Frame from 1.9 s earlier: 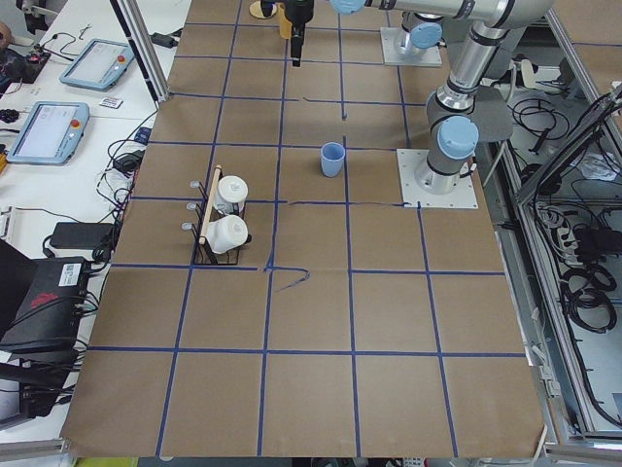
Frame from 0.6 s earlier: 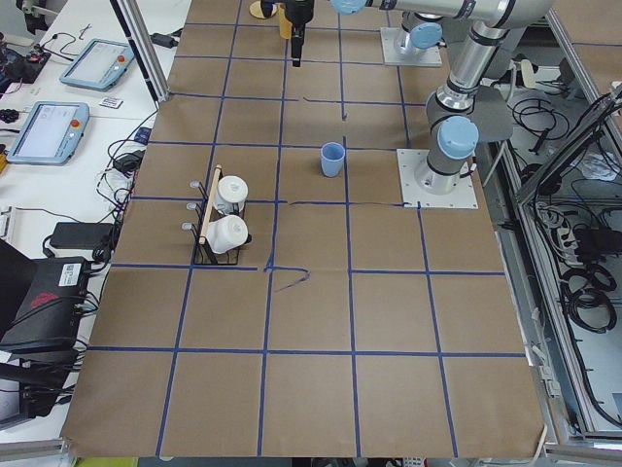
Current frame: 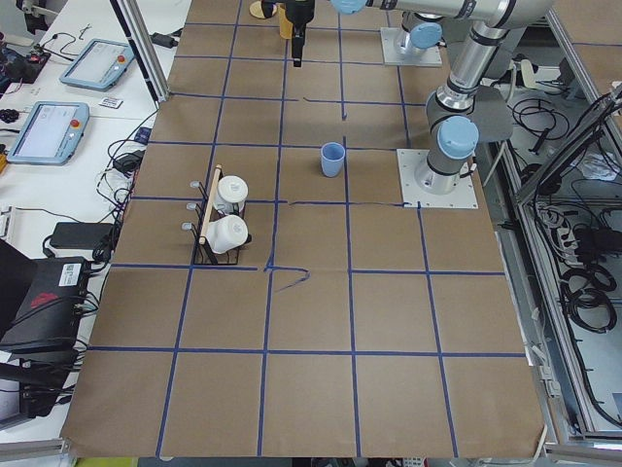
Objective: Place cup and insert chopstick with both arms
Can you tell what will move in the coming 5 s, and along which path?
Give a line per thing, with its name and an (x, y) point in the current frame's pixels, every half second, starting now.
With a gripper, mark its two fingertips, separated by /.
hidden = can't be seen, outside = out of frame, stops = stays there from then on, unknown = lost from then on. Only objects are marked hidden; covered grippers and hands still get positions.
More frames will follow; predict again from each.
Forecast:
light blue cup: (332, 160) (332, 160) (332, 160) (332, 160) (332, 160) (332, 160) (332, 155) (332, 129) (332, 103) (334, 88) (336, 89)
robot's left gripper: (298, 68)/(300, 49) (299, 68)/(301, 49) (299, 69)/(301, 49) (310, 100)/(312, 80) (325, 141)/(327, 122) (339, 156)/(341, 139) (337, 151)/(337, 149) (316, 128)/(316, 128) (322, 89)/(322, 88) (340, 78)/(341, 77) (341, 83)/(341, 81)

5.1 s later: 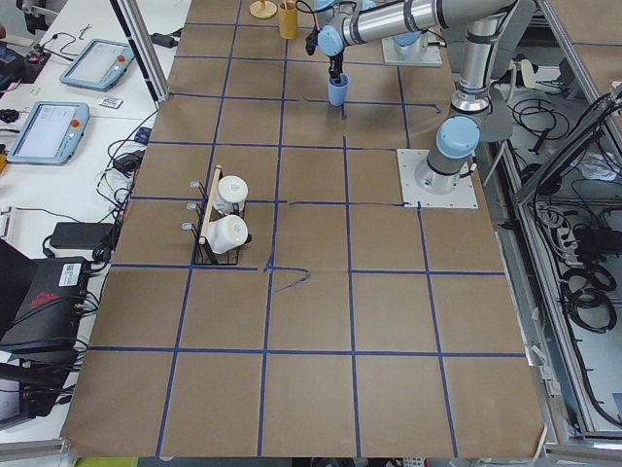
robot's left gripper: (339, 84)/(341, 79) (325, 78)/(327, 62) (311, 65)/(312, 46) (296, 67)/(296, 48) stops
robot's right gripper: outside outside outside outside outside outside outside outside outside (340, 19)/(339, 18) (352, 29)/(352, 28)

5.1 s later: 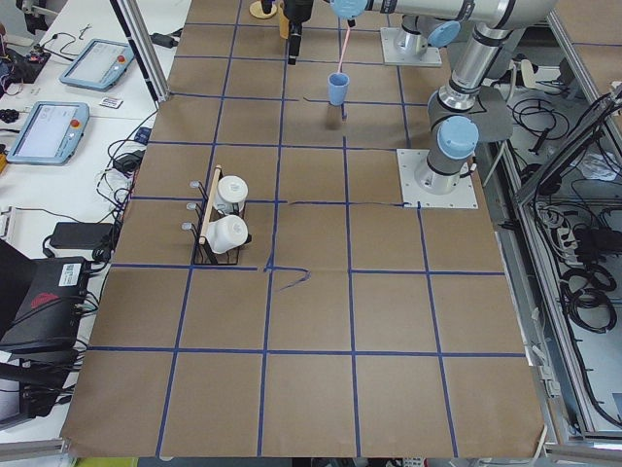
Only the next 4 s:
pink chopstick: (344, 50) (347, 57) (347, 61) (347, 65) stops
robot's right gripper: (353, 30)/(353, 29) (355, 35)/(354, 34) (349, 47)/(349, 46) (349, 59)/(348, 57) (347, 62)/(345, 59) (330, 48)/(324, 37) (296, 3)/outside outside outside

